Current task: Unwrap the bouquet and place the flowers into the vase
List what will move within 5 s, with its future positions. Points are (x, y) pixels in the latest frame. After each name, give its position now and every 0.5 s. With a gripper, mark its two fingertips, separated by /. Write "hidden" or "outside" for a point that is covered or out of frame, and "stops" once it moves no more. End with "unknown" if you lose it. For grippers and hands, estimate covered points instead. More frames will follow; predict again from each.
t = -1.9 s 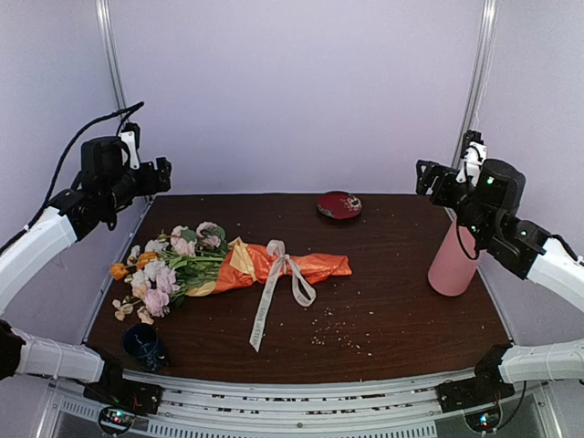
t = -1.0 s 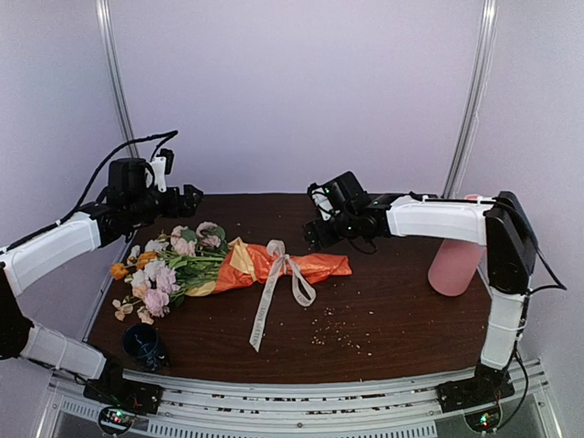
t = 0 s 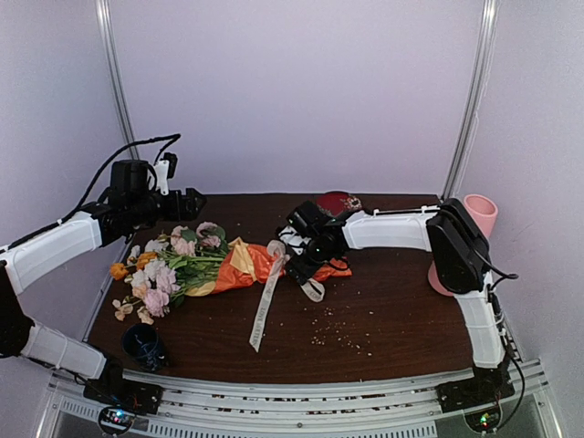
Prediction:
flower bouquet in orange wrap: (214, 269) (220, 262) (257, 225) (268, 214) (285, 237) (294, 248) stops
cream printed ribbon: (282, 282) (281, 279) (283, 266) (287, 262) (287, 283) (288, 293) stops
robot's left gripper: (178, 200)/(206, 200) (177, 200)/(205, 200) (173, 197)/(201, 196) (163, 190)/(193, 187) (160, 190)/(190, 187) (160, 190)/(190, 186) (171, 198)/(199, 195) (181, 206)/(208, 204) (206, 218)/(231, 220) (247, 274)/(270, 280) (258, 287)/(279, 289)
robot's right gripper: (293, 275)/(313, 255) (301, 269)/(308, 263) (313, 253)/(315, 252) (313, 265)/(315, 265) (314, 294)/(325, 296) (283, 279)/(319, 282) (303, 306)/(331, 305) (282, 312)/(306, 314) (307, 241)/(336, 243) (325, 256)/(354, 253) (323, 272)/(349, 268)

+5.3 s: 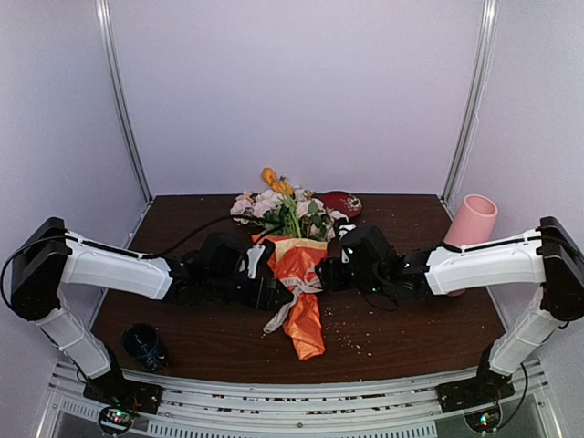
robot's left gripper: (272, 293)/(292, 297) (277, 305)/(282, 307) (273, 285)/(274, 285) (261, 299)/(263, 299) (241, 271)/(261, 271) (246, 277)/(265, 279) (257, 291)/(278, 298) (258, 277)/(279, 286) (250, 273)/(272, 283) (227, 273)/(252, 261) (256, 295)/(271, 270)
robot's right gripper: (318, 268)/(341, 265) (319, 264)/(342, 263) (323, 267)/(346, 266) (319, 270)/(342, 270) (318, 272)/(341, 271) (315, 274)/(338, 273) (314, 275)/(337, 274) (312, 278)/(336, 277) (310, 290)/(334, 288) (311, 286)/(335, 285) (312, 283)/(335, 282)

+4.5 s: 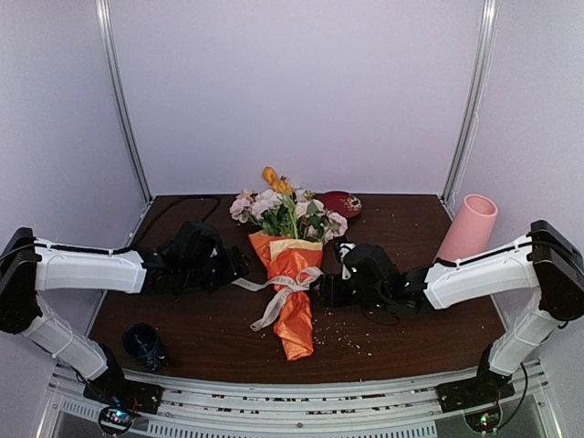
robot's left gripper: (229, 276)/(253, 263) (257, 295)/(271, 270) (258, 296)/(268, 275) (262, 289)/(269, 272) (264, 286)/(266, 279) (262, 282)/(262, 282) (249, 264)/(249, 263) (243, 289)/(259, 267) (257, 301)/(272, 277) (263, 296)/(272, 275) (260, 288)/(265, 274)
robot's right gripper: (312, 286)/(335, 285) (312, 283)/(335, 282) (312, 288)/(335, 287) (312, 291)/(335, 289) (310, 292)/(334, 291) (310, 295)/(333, 293) (309, 295)/(333, 293) (307, 300)/(330, 297) stops

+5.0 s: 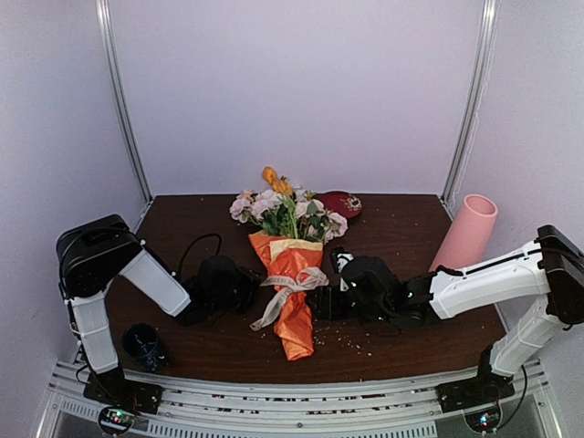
robot's left gripper: (260, 288)/(265, 274) (264, 283)/(268, 271) (258, 282)/(261, 275) (257, 271)/(257, 271) (262, 248)/(262, 248) (273, 213)/(273, 213) (241, 242)/(262, 236) (239, 273)/(260, 271) (244, 288)/(257, 288) (248, 290)/(260, 291) (257, 258)/(278, 259)
robot's right gripper: (306, 300)/(330, 298) (308, 301)/(332, 299) (308, 301)/(332, 299) (303, 302)/(327, 300) (295, 322)/(315, 322) (297, 324)/(308, 325) (311, 277)/(332, 277) (313, 265)/(332, 267) (310, 284)/(311, 284) (317, 280)/(317, 280) (311, 249)/(311, 249)

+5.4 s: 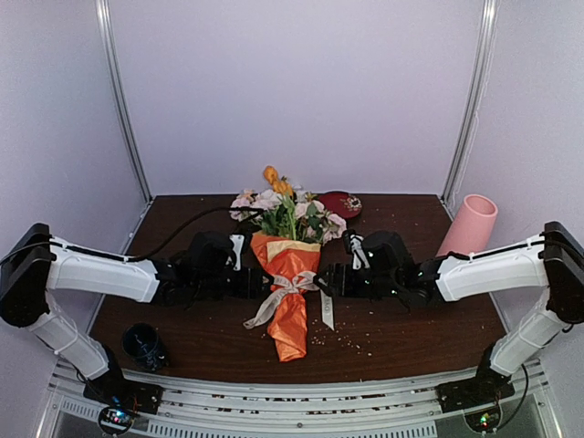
cream printed ribbon: (289, 293) (291, 291) (288, 290) (285, 289) (286, 283) (297, 266) (308, 244) (319, 229) (319, 265) (315, 293) (315, 301)
robot's left gripper: (252, 277)/(273, 280) (285, 297)/(305, 307) (288, 312)/(303, 321) (289, 318)/(291, 319) (290, 320)/(290, 320) (290, 320)/(291, 320) (290, 320)/(291, 320) (294, 319)/(294, 319) (295, 319)/(295, 319) (274, 305)/(295, 311) (238, 268)/(266, 267)
robot's right gripper: (315, 280)/(337, 282) (315, 296)/(332, 298) (317, 298)/(318, 298) (316, 291)/(316, 291) (312, 247)/(312, 247) (329, 204)/(329, 205) (355, 126)/(356, 127) (373, 96)/(374, 96) (391, 99)/(391, 100) (382, 231)/(382, 231) (357, 254)/(389, 254)

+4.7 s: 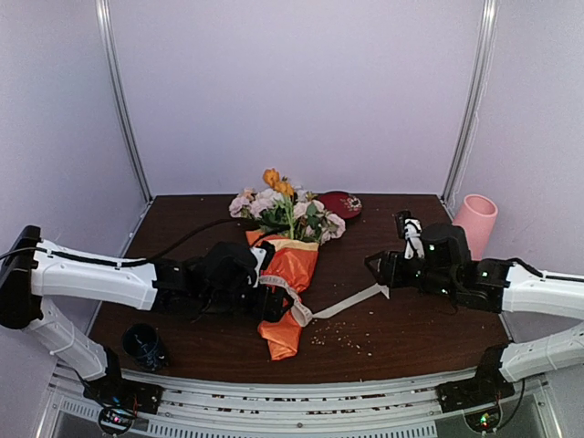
cream printed ribbon: (312, 301) (317, 300) (318, 300) (318, 300) (318, 300) (317, 298) (315, 298) (312, 297) (312, 297) (310, 287) (307, 289)
robot's left gripper: (263, 293)/(291, 301) (235, 272)/(260, 265) (250, 293)/(268, 278) (260, 292)/(269, 280) (264, 282)/(265, 282) (254, 266)/(254, 266) (252, 274)/(258, 271) (233, 288)/(236, 287) (231, 290)/(233, 289) (232, 293)/(234, 293) (233, 295)/(234, 295)
robot's right gripper: (366, 260)/(385, 260) (329, 251)/(365, 249) (297, 285)/(333, 280) (305, 278)/(341, 274) (308, 281)/(344, 277) (307, 281)/(343, 277) (288, 278)/(313, 274) (280, 274)/(294, 270) (284, 281)/(285, 281) (286, 266)/(286, 266) (286, 257)/(288, 257)

